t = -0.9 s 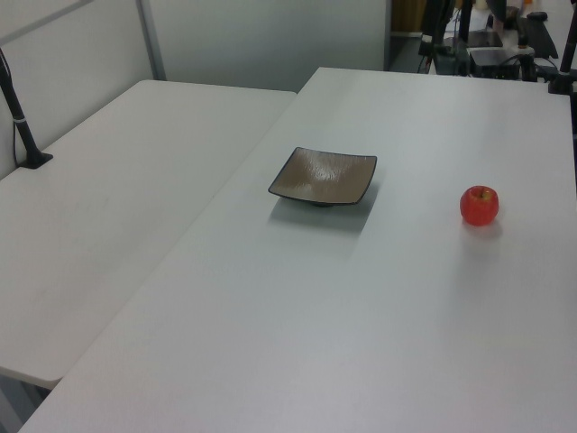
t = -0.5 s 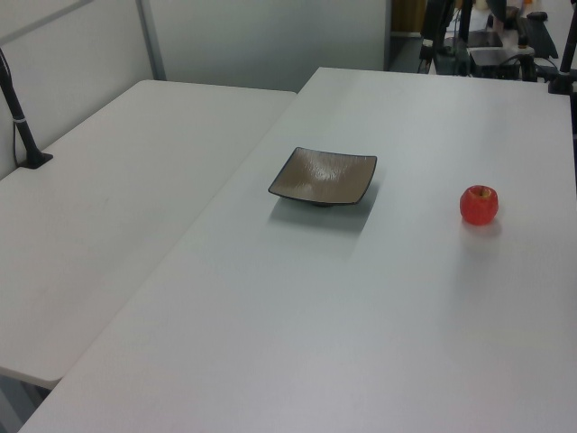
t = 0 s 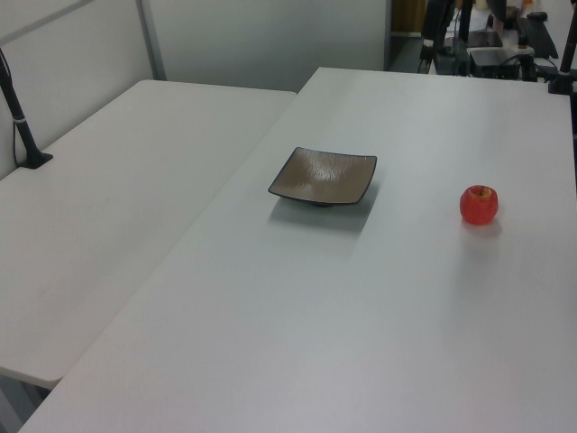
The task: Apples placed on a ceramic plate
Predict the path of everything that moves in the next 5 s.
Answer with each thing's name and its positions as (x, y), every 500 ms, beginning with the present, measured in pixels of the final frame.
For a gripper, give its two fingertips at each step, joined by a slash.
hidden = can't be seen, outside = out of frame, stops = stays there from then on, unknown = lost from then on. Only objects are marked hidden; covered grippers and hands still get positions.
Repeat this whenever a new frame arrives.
red apple: (479, 206) (479, 206) (479, 206) (479, 206) (479, 206) (479, 206) (479, 206) (479, 206) (478, 206) (471, 196) (455, 141)
gripper: (436, 48)/(426, 60) (448, 58)/(449, 71) (465, 82)/(479, 93) (484, 113)/(500, 127) (478, 148)/(493, 168) (472, 176)/(488, 199) (475, 189)/(493, 212) (474, 199)/(493, 222) (475, 204)/(490, 223) (473, 201)/(487, 219) (455, 148)/(466, 166)

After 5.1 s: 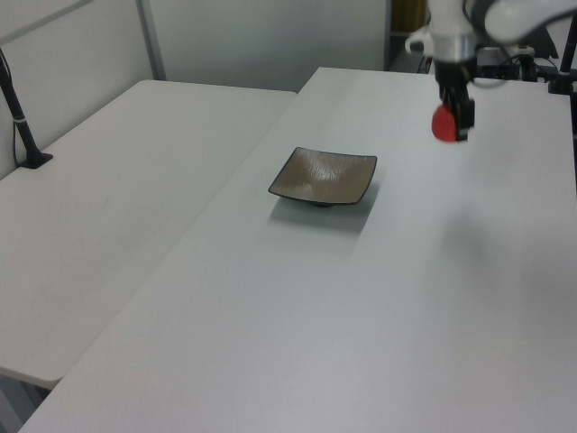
red apple: (450, 123) (427, 91) (386, 96) (344, 136) (326, 161) (324, 172) (321, 176) stops
gripper: (451, 126)/(461, 144) (428, 91)/(435, 106) (390, 100)/(393, 116) (343, 140)/(339, 157) (330, 164)/(325, 181) (330, 173)/(324, 190) (328, 171)/(321, 193) (328, 168)/(320, 190) (332, 132)/(321, 153) (389, 63)/(375, 82) (444, 35)/(427, 49)

